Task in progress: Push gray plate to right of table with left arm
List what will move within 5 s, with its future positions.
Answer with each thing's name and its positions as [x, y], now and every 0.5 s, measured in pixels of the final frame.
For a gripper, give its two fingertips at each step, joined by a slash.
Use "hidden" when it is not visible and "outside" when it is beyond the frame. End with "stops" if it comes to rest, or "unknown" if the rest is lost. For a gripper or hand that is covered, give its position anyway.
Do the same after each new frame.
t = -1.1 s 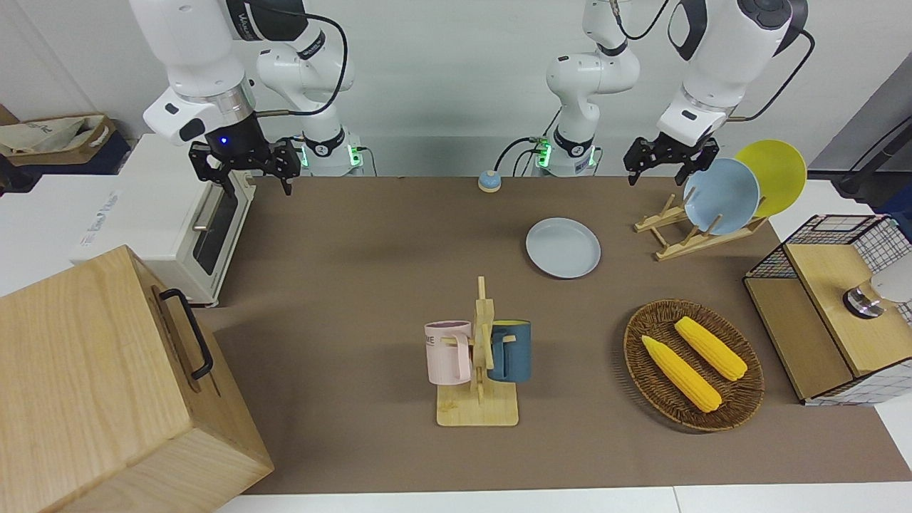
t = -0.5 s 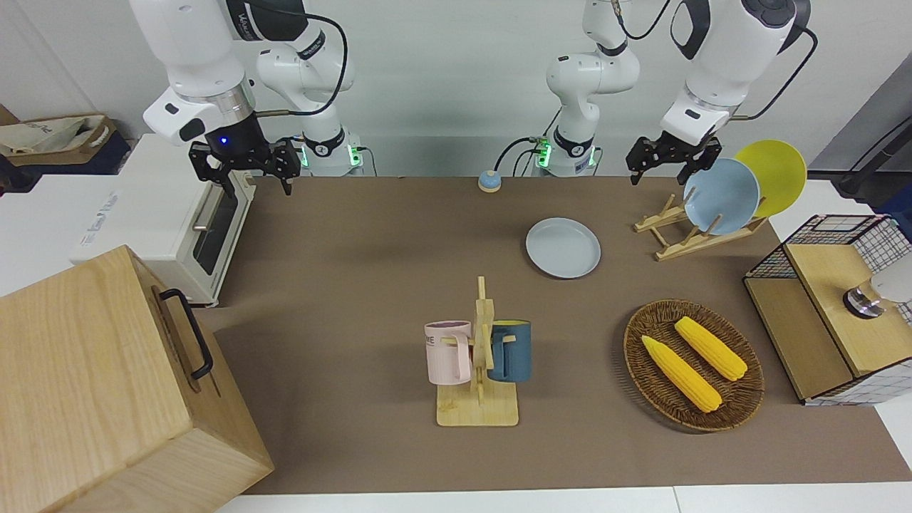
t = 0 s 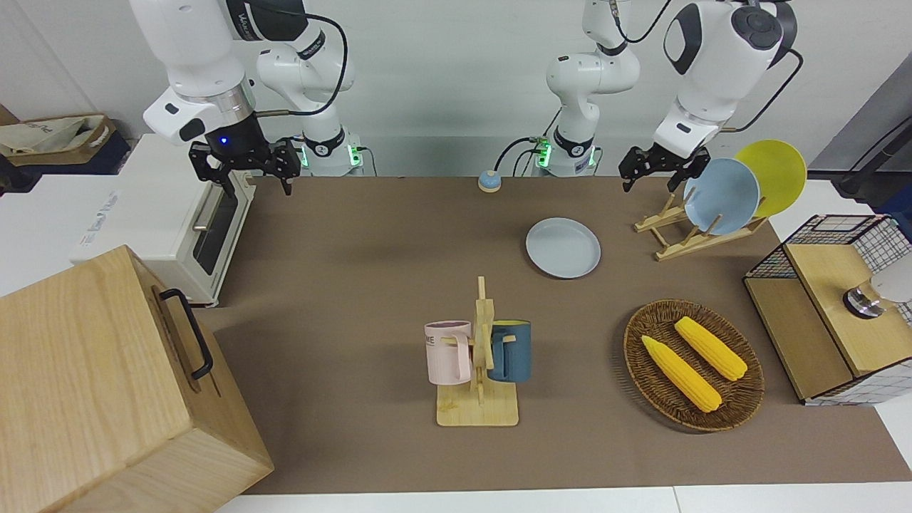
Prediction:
gray plate: [563, 248] [563, 248] [563, 248] [563, 248] [563, 248] [563, 248] [555, 248] [547, 248] [539, 248] [499, 247] [460, 247]
right gripper: [626, 191]/[671, 191] [612, 213]/[654, 213] [597, 227]/[636, 228] [584, 236]/[621, 236] [577, 244]/[612, 244] [576, 246]/[610, 248] [573, 247]/[598, 248] [570, 247]/[585, 248] [567, 248]/[571, 248] [528, 245]/[532, 245] [490, 241]/[493, 241]

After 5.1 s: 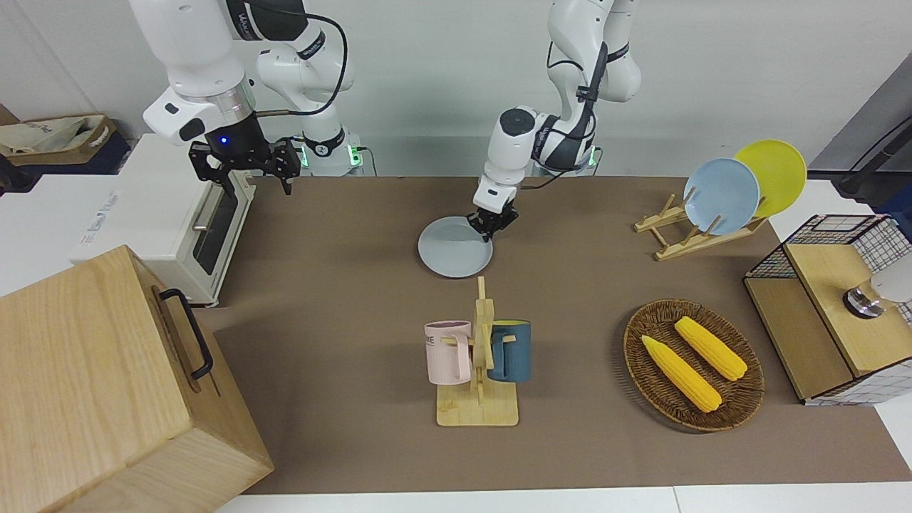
gray plate: [455, 247] [425, 247] [394, 248] [369, 248] [364, 248] stops
right gripper: [484, 241]/[487, 241] [455, 241]/[458, 240] [425, 241]/[428, 240] [399, 241]/[405, 239] [386, 242]/[407, 239] [376, 242]/[409, 238] [391, 240]/[425, 235] [426, 232]/[463, 227] [484, 220]/[522, 217] [539, 206]/[579, 204] [588, 190]/[631, 190]

